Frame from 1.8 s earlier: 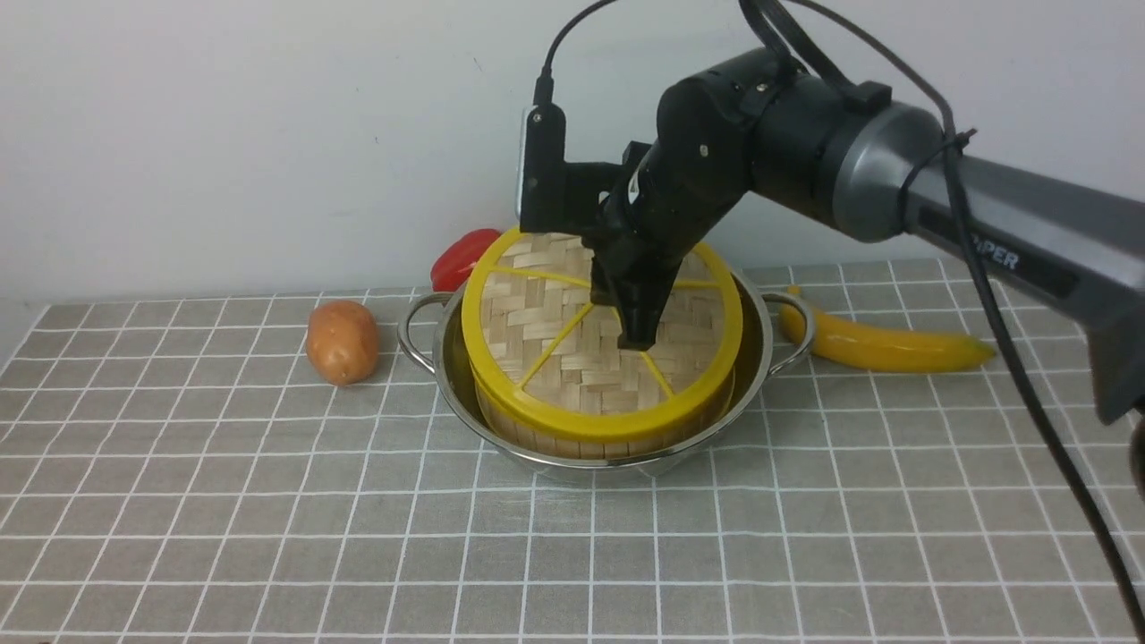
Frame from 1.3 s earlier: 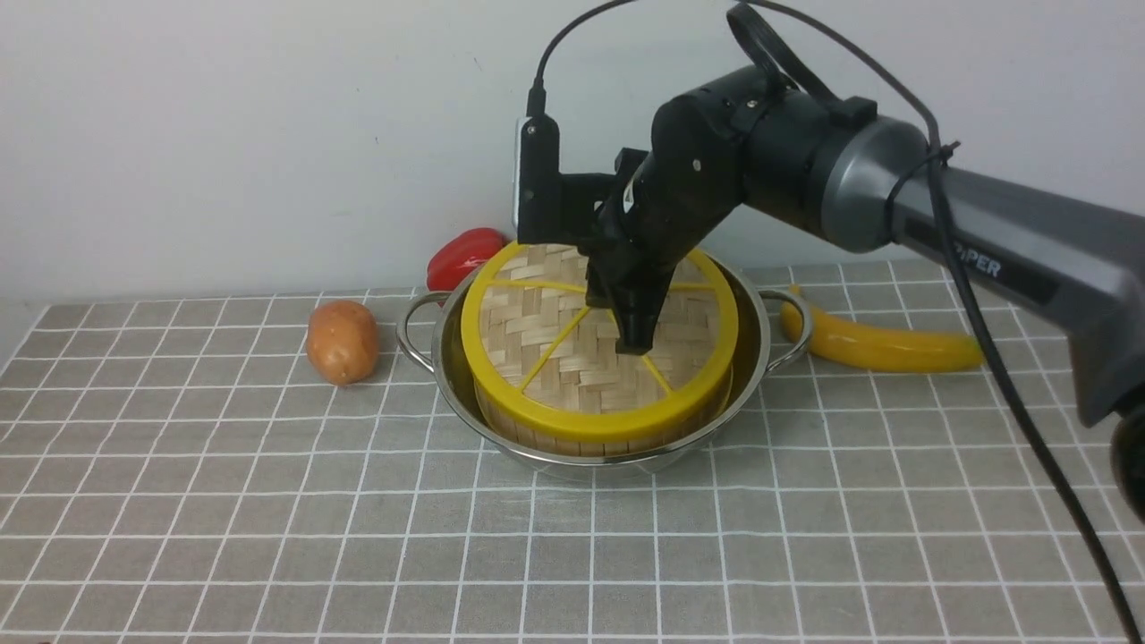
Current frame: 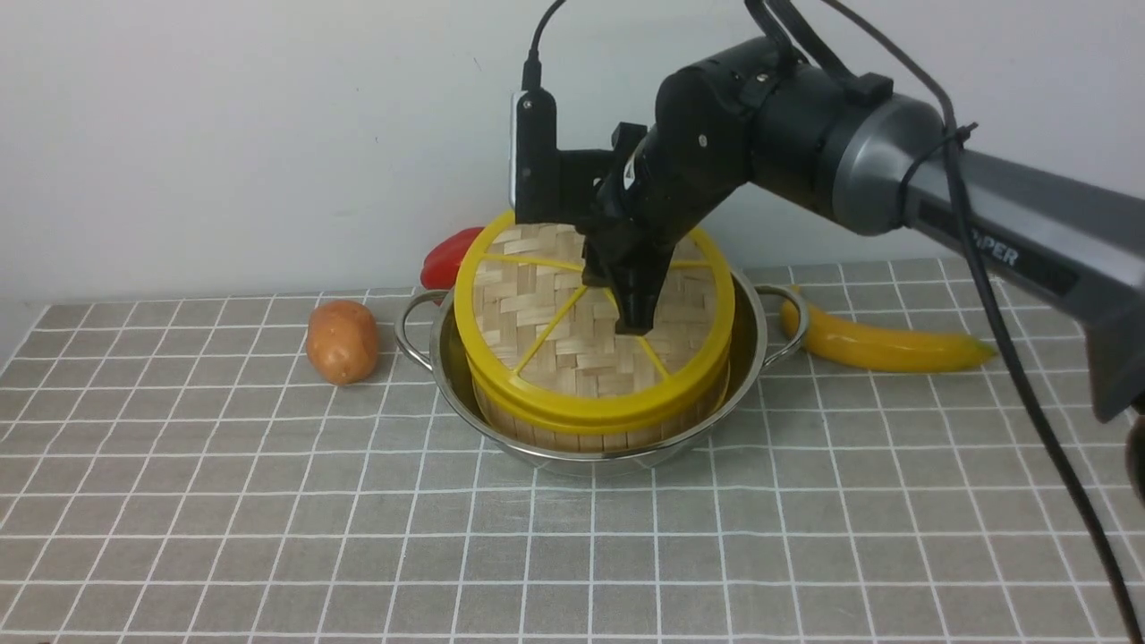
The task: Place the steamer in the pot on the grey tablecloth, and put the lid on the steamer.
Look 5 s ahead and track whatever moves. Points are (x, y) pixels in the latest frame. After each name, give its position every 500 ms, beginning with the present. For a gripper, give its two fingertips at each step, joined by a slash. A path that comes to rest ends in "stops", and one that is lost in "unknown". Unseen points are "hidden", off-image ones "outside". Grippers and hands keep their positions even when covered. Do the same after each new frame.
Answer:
robot's right gripper: (595, 281)/(596, 261) (590, 291)/(592, 272) (589, 295)/(591, 274) (605, 233)/(619, 177) outside outside outside outside outside outside outside

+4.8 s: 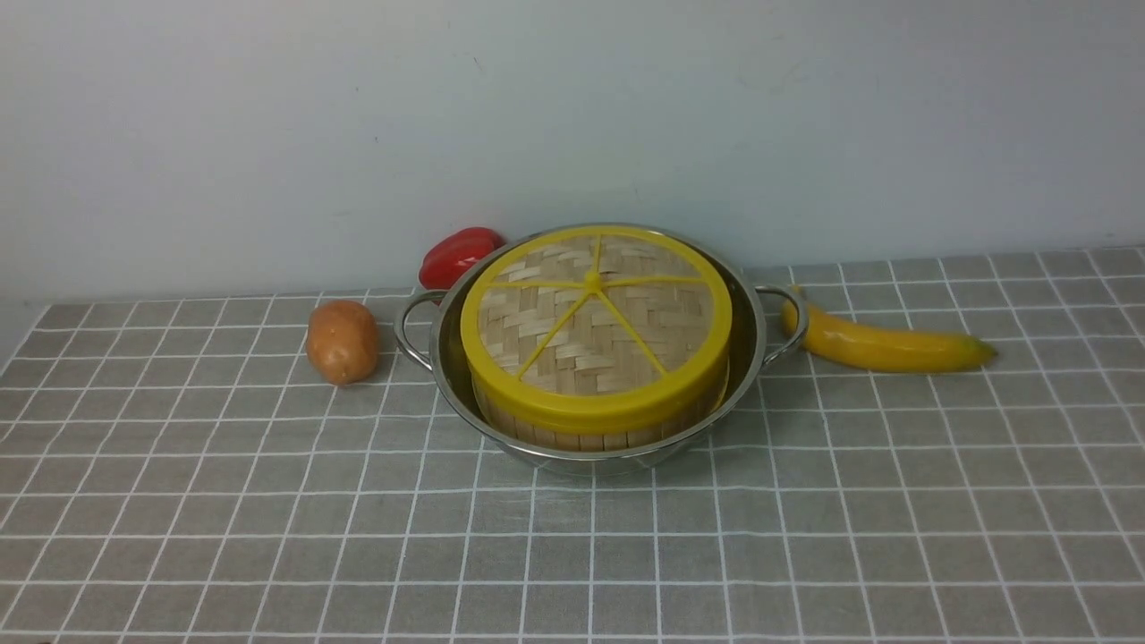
robot's right gripper: outside outside (550, 36)/(582, 25) (537, 62)/(569, 48) (555, 50)/(588, 36) outside outside (910, 21)/(958, 16) outside outside outside

